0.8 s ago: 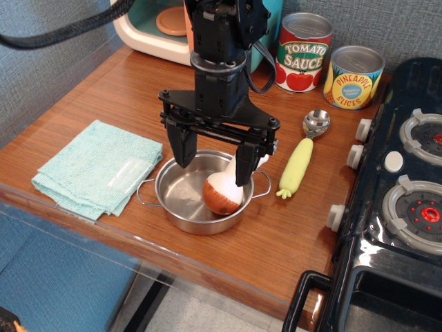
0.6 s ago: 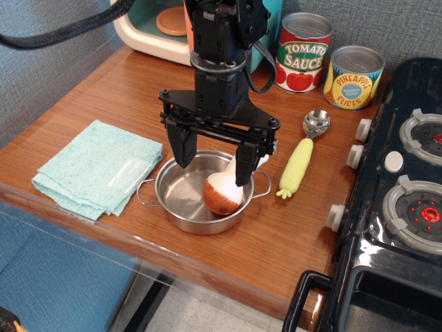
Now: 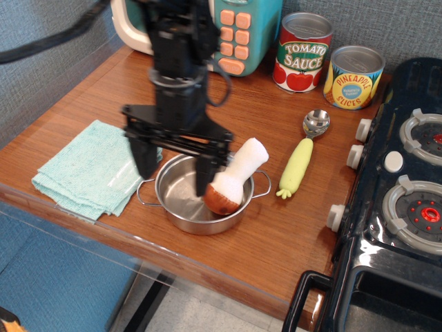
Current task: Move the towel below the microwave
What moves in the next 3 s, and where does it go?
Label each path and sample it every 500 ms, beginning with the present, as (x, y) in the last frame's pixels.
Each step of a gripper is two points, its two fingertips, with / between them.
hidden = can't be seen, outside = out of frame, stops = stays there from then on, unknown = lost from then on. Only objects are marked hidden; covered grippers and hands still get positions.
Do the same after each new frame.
light blue towel: (97, 169) (97, 169) (97, 169) (104, 153) (110, 118) (119, 100) (121, 97)
black robot gripper: (146, 177)/(200, 195) (88, 166)/(140, 183) (74, 164)/(116, 181) (86, 148)/(124, 163) (94, 116)/(130, 126) (105, 97)/(139, 107) (102, 57)/(139, 68)

